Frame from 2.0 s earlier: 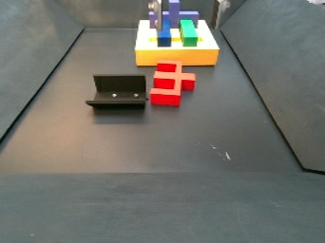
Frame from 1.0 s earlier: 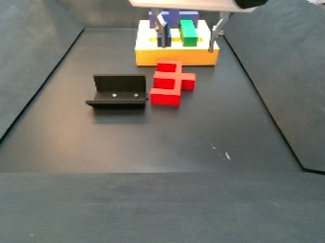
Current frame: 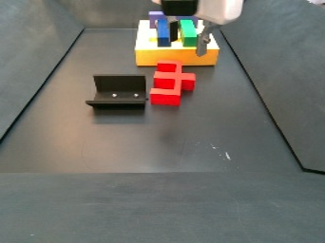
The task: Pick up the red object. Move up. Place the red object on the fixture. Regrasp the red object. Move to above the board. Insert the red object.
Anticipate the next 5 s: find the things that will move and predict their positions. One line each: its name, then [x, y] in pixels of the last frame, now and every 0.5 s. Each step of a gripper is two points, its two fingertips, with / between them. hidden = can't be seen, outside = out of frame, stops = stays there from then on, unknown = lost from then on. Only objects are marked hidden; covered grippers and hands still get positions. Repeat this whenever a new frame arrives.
gripper: [173, 40]/[199, 53] [178, 37]/[192, 52] [184, 38]/[187, 54] [186, 41]/[181, 56] [194, 56]/[192, 73] [194, 69]/[192, 87] [190, 72]/[190, 89] [186, 73]/[185, 91] [185, 77]/[185, 85] [186, 77]/[186, 85] [189, 77]/[190, 85]

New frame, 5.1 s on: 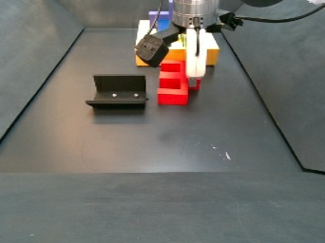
red three-pronged block: [177, 82] [179, 66] [172, 62] [159, 43] [147, 30] [140, 22] [131, 23] [124, 23] [117, 24] [111, 28] [106, 33]
gripper: [190, 77]/[190, 85] [193, 62]/[194, 69] [186, 56]/[187, 64] [173, 33]/[176, 41] [158, 19]/[165, 26] [147, 10]/[158, 17] [135, 11]/[147, 18] [125, 7]/[140, 14] [115, 7]/[132, 12] [110, 10]/[127, 15] [100, 19]/[117, 23]

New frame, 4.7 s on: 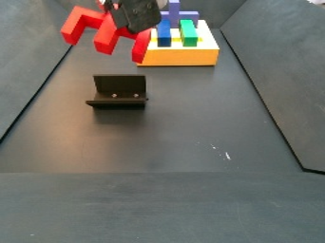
red three-pronged block: [109, 31] [104, 35] [104, 37] [105, 37] [106, 39] [108, 46] [113, 54] [118, 58] [121, 62] [120, 65] [120, 69]
gripper: [106, 14]/[123, 19] [98, 19]/[115, 23] [99, 19]/[116, 24] [100, 20]/[117, 24] [101, 21]/[118, 25] [102, 27]/[119, 31] [103, 34]/[121, 35] [109, 39]/[126, 39] [110, 42]/[128, 42] [112, 44]/[129, 44] [107, 52]/[125, 52]

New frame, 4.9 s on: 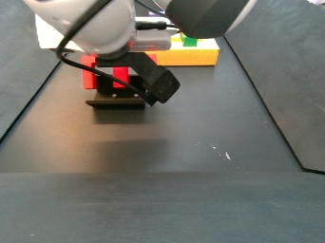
red three-pronged block: [120, 67] [120, 73] [119, 78] [119, 82] stops
gripper: [109, 49]/[126, 49] [109, 62]/[126, 63] [100, 63]/[137, 65] [98, 61]/[136, 62] [95, 54]/[134, 55] [91, 48]/[130, 47] [89, 45]/[128, 40] [89, 41]/[129, 37] [87, 44]/[127, 43] [90, 45]/[130, 45] [93, 46]/[132, 46]

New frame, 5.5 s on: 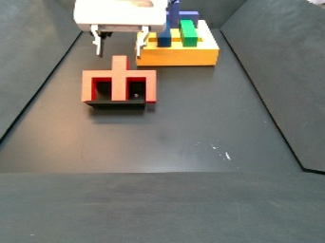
red three-pronged block: [119, 82] [119, 82] [119, 82] [118, 81] [116, 79] [109, 68] [101, 55] [90, 0] hidden hidden hidden
gripper: [100, 56]/[137, 56] [100, 65]/[137, 66] [102, 68]/[138, 68] [111, 67]/[128, 67] [110, 65]/[126, 65] [105, 64]/[121, 64] [94, 36]/[113, 37] outside outside outside outside

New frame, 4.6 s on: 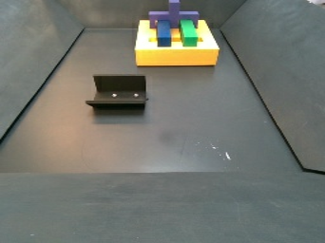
red three-pronged block: hidden hidden hidden [174, 0] [174, 7] [178, 12] [178, 13] [177, 13] [177, 14] [176, 20] [177, 24]
gripper: outside outside outside outside outside outside outside outside [170, 0]/[183, 1] [169, 10]/[183, 10] [169, 11]/[182, 11]

